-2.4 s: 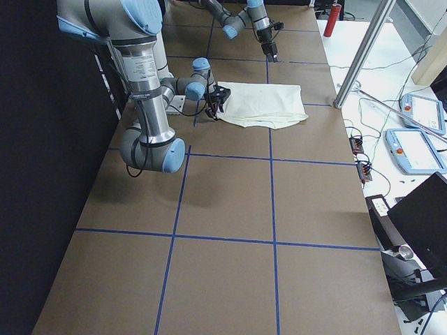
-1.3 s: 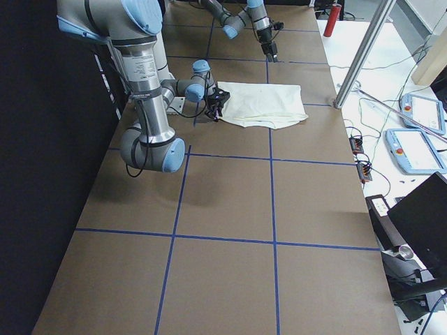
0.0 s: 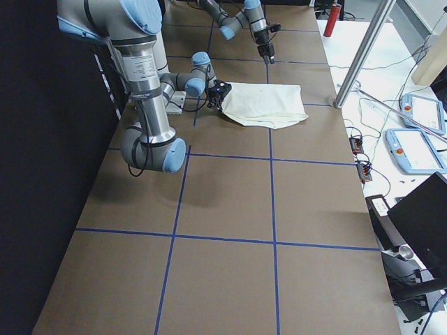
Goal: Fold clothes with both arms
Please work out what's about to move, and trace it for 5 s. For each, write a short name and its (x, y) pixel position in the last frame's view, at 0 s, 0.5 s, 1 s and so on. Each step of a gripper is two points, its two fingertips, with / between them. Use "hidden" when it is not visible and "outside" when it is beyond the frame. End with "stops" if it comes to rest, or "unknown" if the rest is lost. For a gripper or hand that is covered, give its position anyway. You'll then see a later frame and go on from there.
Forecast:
cream shirt: (263, 105) (260, 105) (259, 105) (257, 105) (248, 102) (243, 101) (243, 102) (244, 103) (246, 104) stops
robot's left gripper: (267, 65)/(272, 65) (238, 73)/(243, 74) (219, 82)/(224, 84) (216, 85)/(218, 86) (213, 75)/(213, 75) (201, 61)/(202, 61) (218, 65)/(218, 65) (236, 65)/(236, 65) (248, 70)/(248, 70) (251, 73)/(252, 74) (255, 73)/(255, 74)
robot's right gripper: (221, 111)/(221, 111) (217, 109)/(217, 109) (216, 109)/(216, 109) (216, 109)/(216, 110) (211, 107)/(211, 107) (194, 98)/(194, 98) (215, 95)/(214, 96) (243, 100)/(242, 100) (255, 105)/(255, 105) (261, 109)/(261, 109) (263, 112)/(262, 113)

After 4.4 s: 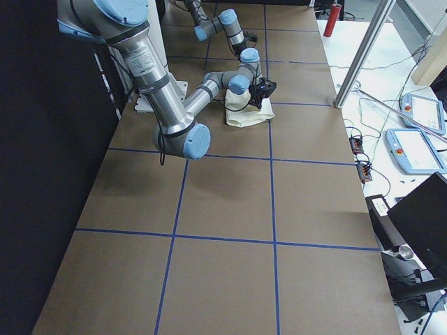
robot's left gripper: (251, 74)/(251, 74) (254, 74)/(255, 74) (250, 70)/(251, 71) (249, 74)/(249, 74) (246, 80)/(246, 80) (236, 84)/(236, 84) (227, 84)/(227, 84) (233, 80)/(233, 80) (239, 85)/(239, 85) (233, 91)/(233, 91) (234, 84)/(234, 84)
robot's right gripper: (260, 108)/(260, 109) (262, 112)/(262, 112) (263, 113)/(262, 113) (262, 113)/(262, 114) (262, 113)/(262, 113) (262, 112)/(262, 113) (262, 112)/(262, 113) (262, 113)/(262, 113) (263, 112)/(262, 113) (269, 103)/(262, 113) (270, 102)/(261, 114)

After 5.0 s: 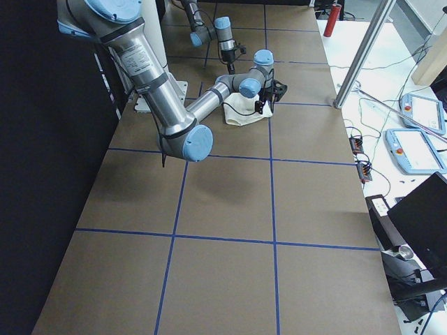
robot's left gripper: (234, 84)/(234, 84) (235, 82)/(235, 82) (236, 82)/(236, 82) (242, 68)/(242, 68) (252, 41)/(252, 41) (261, 10)/(261, 10) outside outside outside outside outside
robot's right gripper: (270, 102)/(261, 114) (269, 104)/(260, 116) (269, 105)/(260, 116) (267, 106)/(259, 117) (262, 122)/(255, 136) (255, 155)/(252, 173) (243, 183)/(243, 204) (234, 191)/(235, 213) (228, 197)/(227, 220) stops

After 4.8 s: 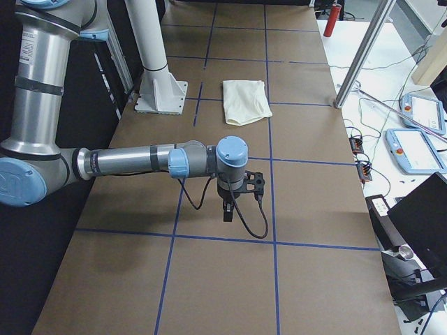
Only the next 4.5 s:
robot's right gripper: (229, 196)/(228, 219) (229, 196)/(227, 219) (229, 196)/(228, 219) (228, 196)/(227, 219) (229, 197)/(228, 219) (228, 198)/(227, 221) (227, 200)/(227, 222) (226, 201)/(228, 224) (228, 204)/(228, 227) (227, 205)/(227, 230)

